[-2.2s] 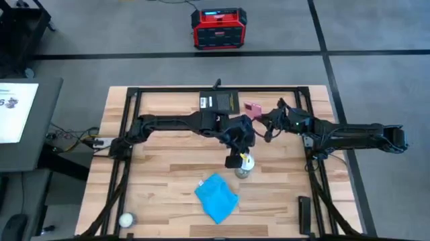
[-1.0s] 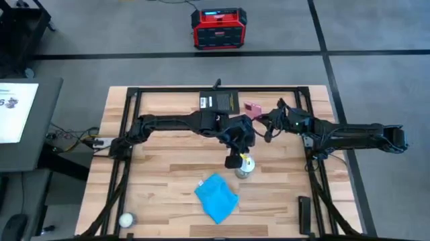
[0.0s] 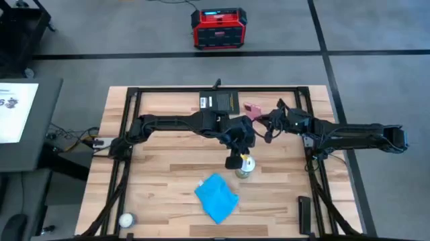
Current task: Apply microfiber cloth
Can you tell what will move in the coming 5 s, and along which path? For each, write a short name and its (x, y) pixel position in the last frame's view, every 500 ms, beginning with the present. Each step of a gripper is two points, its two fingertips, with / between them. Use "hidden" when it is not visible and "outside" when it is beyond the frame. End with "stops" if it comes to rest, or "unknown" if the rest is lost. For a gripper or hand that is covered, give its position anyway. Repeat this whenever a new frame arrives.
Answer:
pink smartphone: (253, 112) (253, 112) (253, 112) (253, 112) (253, 112) (253, 112) (253, 112) (260, 110) (269, 111) (275, 114) (281, 117)
left gripper: (248, 155)/(249, 153) (248, 155)/(249, 153) (249, 155)/(250, 153) (250, 155)/(251, 153) (250, 155)/(251, 153) (250, 155)/(251, 153) (250, 155)/(251, 153) (241, 139)/(241, 137) (224, 155)/(225, 153) (217, 172)/(218, 170) (208, 167)/(209, 164)
right gripper: (254, 118)/(257, 116) (255, 118)/(258, 117) (255, 118)/(258, 117) (255, 118)/(258, 117) (255, 119)/(258, 117) (256, 119)/(259, 117) (256, 119)/(259, 117) (262, 117)/(265, 115) (270, 118)/(274, 116) (275, 121)/(279, 120) (279, 124)/(284, 122)

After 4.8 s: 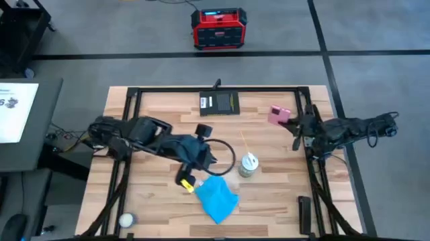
pink smartphone: (279, 116) (284, 120) (278, 127) (280, 137) (284, 145) (277, 154) (270, 164) (262, 173) (253, 168) (250, 165) (249, 165)
left gripper: (216, 163)/(217, 160) (198, 173)/(198, 170) (191, 172)/(191, 170) (196, 179)/(198, 177) (194, 180)/(196, 178) (199, 189)/(201, 187) (204, 199)/(206, 197) (208, 207)/(210, 205) (206, 205)/(209, 202) (205, 195)/(210, 192) (204, 196)/(211, 191)
right gripper: (277, 123)/(282, 120) (282, 127)/(287, 125) (277, 133)/(282, 131) (278, 143)/(284, 141) (282, 150)/(288, 148) (275, 160)/(282, 158) (269, 169)/(275, 167) (261, 178)/(268, 175) (254, 173)/(259, 170) (252, 169)/(257, 167) (251, 170)/(257, 167)

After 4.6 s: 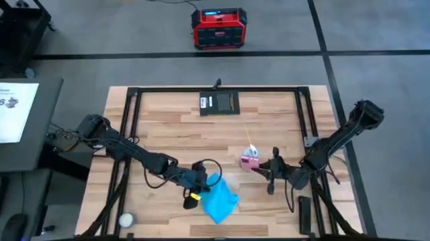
pink smartphone: (249, 164) (250, 165) (250, 166) (250, 167) (249, 166) (248, 164) (242, 161) (230, 155) (223, 152) (220, 151) (218, 151)
blue microfiber cloth: (217, 197) (217, 197) (217, 197) (216, 196) (217, 190) (217, 185) (217, 178) (218, 170) (218, 164) (218, 160) (221, 164)
compressed air can with straw: (249, 158) (249, 158) (249, 158) (249, 158) (249, 158) (249, 158) (248, 157) (244, 153) (241, 151) (238, 151) (237, 150)
left gripper: (204, 193)/(210, 189) (204, 197)/(211, 191) (205, 200)/(212, 193) (205, 202)/(212, 194) (205, 196)/(210, 190) (205, 189)/(208, 185) (207, 181)/(208, 178) (212, 170)/(212, 167) (215, 160)/(214, 158) stops
right gripper: (251, 169)/(257, 166) (251, 170)/(257, 167) (251, 172)/(257, 169) (250, 173)/(256, 170) (249, 171)/(256, 168) (249, 169)/(255, 166) (244, 166)/(249, 163) (232, 161)/(237, 159) (225, 158)/(230, 156) (223, 157)/(228, 154) (222, 157)/(227, 155)

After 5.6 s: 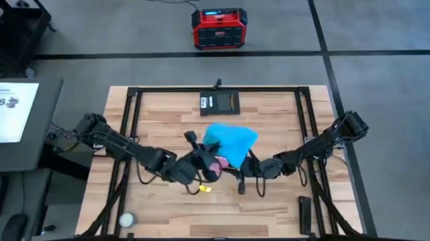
pink smartphone: (218, 162) (214, 157) (216, 149) (218, 147) (219, 145) (219, 145) (218, 147) (220, 142) (220, 146) (219, 152) (218, 157)
blue microfiber cloth: (230, 143) (213, 140) (212, 157) (212, 158) (213, 159) (216, 161) (221, 164) (218, 155) (208, 155) (197, 156) (186, 158)
left gripper: (220, 145)/(218, 143) (204, 142)/(202, 140) (205, 165)/(203, 163) (207, 161)/(205, 159) (208, 157)/(206, 155) (211, 152)/(209, 150) (220, 154)/(218, 152) (214, 143)/(212, 141) (204, 146)/(202, 144) (193, 151)/(191, 149) (182, 156)/(181, 154)
right gripper: (221, 169)/(226, 166) (218, 163)/(224, 160) (221, 153)/(226, 150) (221, 152)/(227, 149) (222, 151)/(228, 149) (222, 151)/(228, 149) (221, 153)/(227, 151) (223, 149)/(228, 147) (222, 153)/(228, 150) (220, 158)/(227, 155) (218, 162)/(226, 159)

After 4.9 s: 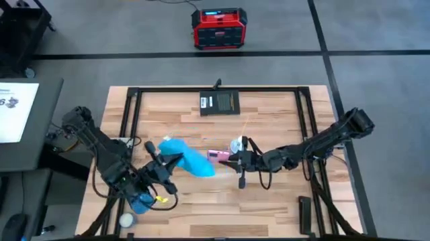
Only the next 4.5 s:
pink smartphone: (218, 157) (218, 158) (218, 158) (218, 159) (217, 158) (221, 157) (229, 155) (248, 154) (267, 153) (262, 157)
blue microfiber cloth: (187, 157) (183, 163) (180, 167) (180, 162) (181, 159) stops
left gripper: (183, 155)/(182, 153) (178, 159)/(177, 158) (176, 162)/(174, 161) (174, 161)/(173, 159) (176, 162)/(175, 159) (175, 163)/(174, 158) stops
right gripper: (218, 162)/(226, 159) (219, 162)/(226, 160) (219, 163)/(226, 160) (219, 163)/(226, 160) (219, 162)/(226, 159) (224, 161)/(229, 157) (232, 159)/(237, 156) (250, 160)/(255, 157) (268, 161)/(273, 159) (262, 162)/(268, 161)

